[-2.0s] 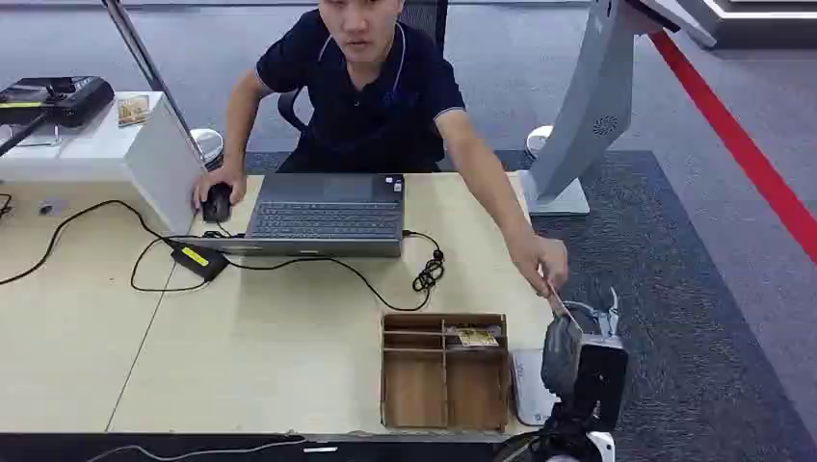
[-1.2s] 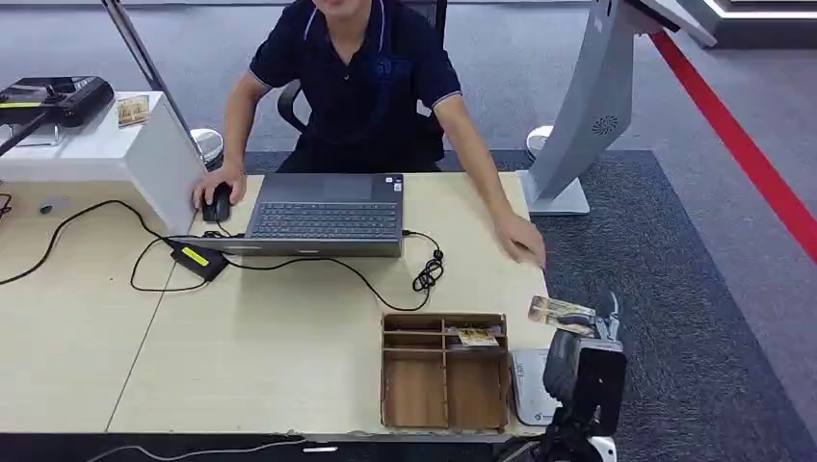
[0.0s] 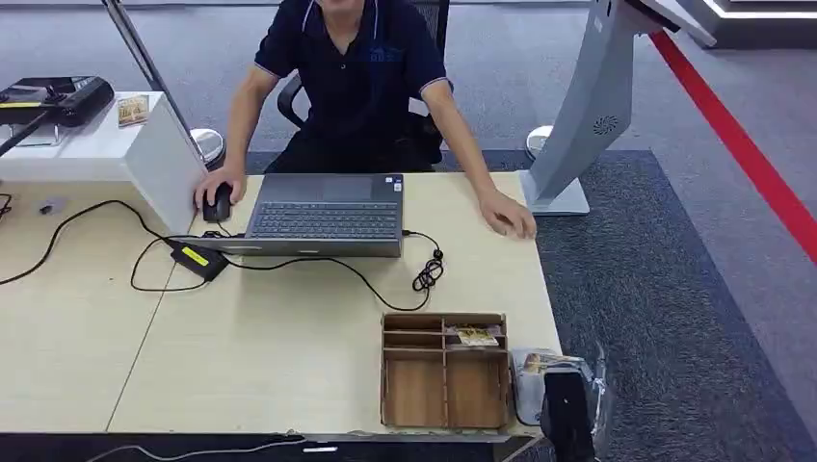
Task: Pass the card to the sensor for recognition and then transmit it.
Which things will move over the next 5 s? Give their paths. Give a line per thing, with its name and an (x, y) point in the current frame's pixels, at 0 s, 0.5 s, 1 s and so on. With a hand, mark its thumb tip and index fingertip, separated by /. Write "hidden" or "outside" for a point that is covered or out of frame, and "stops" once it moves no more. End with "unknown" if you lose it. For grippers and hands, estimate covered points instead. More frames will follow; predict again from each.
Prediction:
yellow printed card: (555, 366) (541, 373) (544, 356) (546, 339) (549, 323) (541, 276) (506, 265) (496, 233) (536, 207) (503, 226) (513, 221)
five-fingered robot hand: (554, 378)/(546, 368) (536, 383)/(529, 374) (540, 367)/(533, 358) (544, 351)/(537, 342) (548, 336)/(541, 327) (540, 292)/(534, 282) (512, 282)/(500, 270) (473, 277)/(511, 237) (451, 300)/(530, 236) (477, 320)/(559, 255) (493, 332)/(567, 271)
human hand on the right: (503, 232)/(521, 237) (503, 232)/(516, 237) (503, 232)/(514, 238) (502, 232)/(512, 238) (502, 232)/(511, 239) (495, 223)/(522, 248) (474, 248)/(491, 260) (479, 229)/(488, 230) (531, 199)/(543, 197) (489, 216)/(498, 223) (495, 221)/(517, 225)

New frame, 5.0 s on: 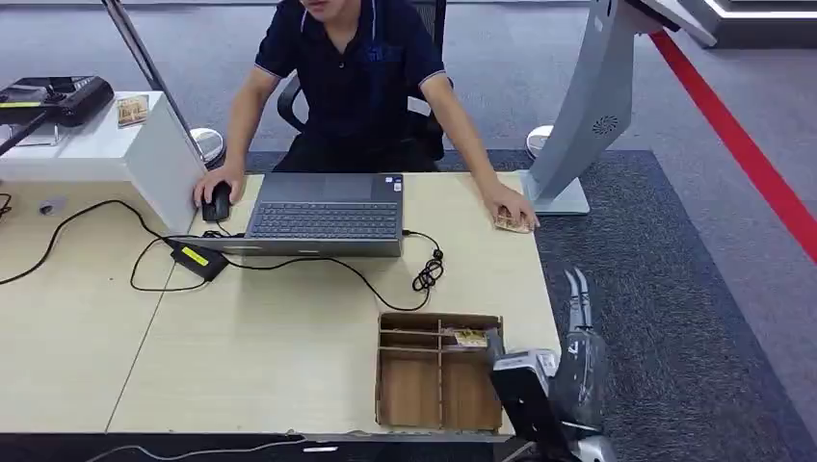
yellow printed card: (513, 221) (507, 221) (501, 222) stops
five-fingered robot hand: (493, 332)/(567, 271) (474, 345)/(537, 280) (456, 359)/(506, 289) (438, 373)/(476, 299) (450, 368)/(493, 295) (462, 364)/(511, 290) (471, 360)/(524, 288) (469, 361)/(521, 290) (468, 361)/(518, 291) stops
human hand on the right: (495, 221)/(517, 225) (489, 220)/(507, 225) (483, 218)/(497, 225) (476, 217)/(488, 226) (478, 217)/(489, 225) (479, 218)/(490, 224) stops

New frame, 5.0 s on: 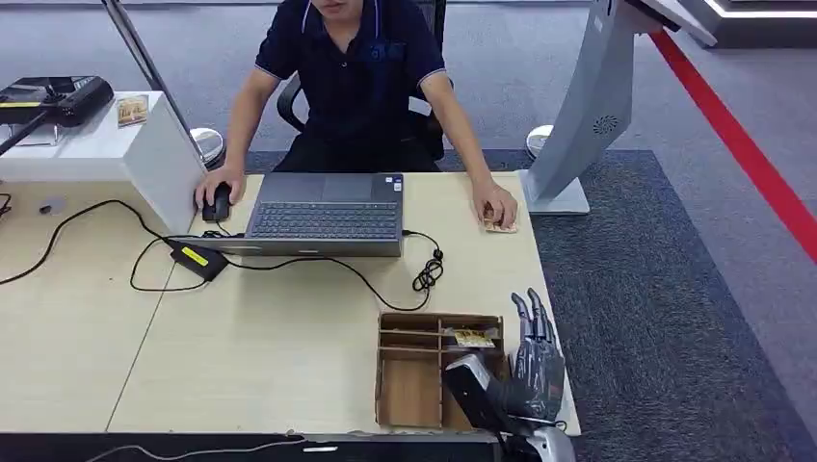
five-fingered robot hand: (467, 361)/(513, 294) (467, 361)/(511, 296) (468, 359)/(506, 301) (470, 357)/(498, 310) (473, 354)/(492, 318) (477, 352)/(489, 322) (482, 350)/(489, 322) (479, 351)/(488, 327) (480, 352)/(484, 335) stops

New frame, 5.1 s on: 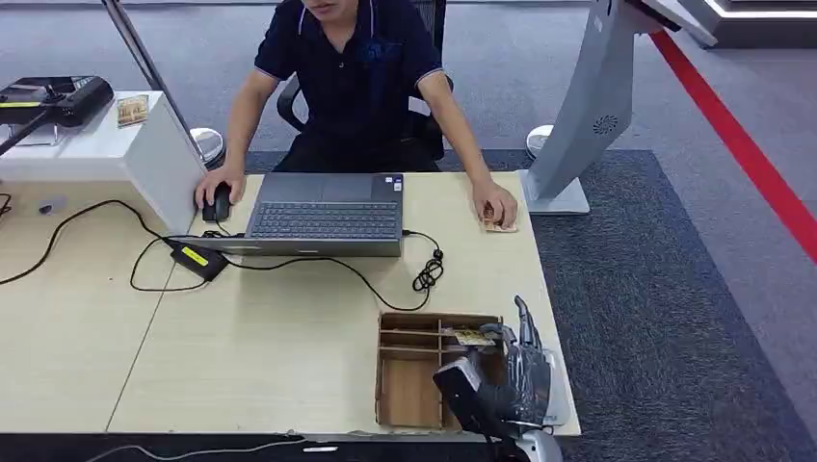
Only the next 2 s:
yellow printed card: (474, 339) (474, 341) (474, 341) (490, 333) (581, 296)
five-fingered robot hand: (472, 350)/(480, 331) (474, 352)/(476, 339) (474, 351)/(475, 339) (489, 347)/(486, 336) (592, 318)/(577, 305)
human hand on the right: (481, 219)/(497, 223) (481, 219)/(497, 223) (481, 219)/(497, 223) (463, 217)/(481, 235) (539, 243)/(566, 250)

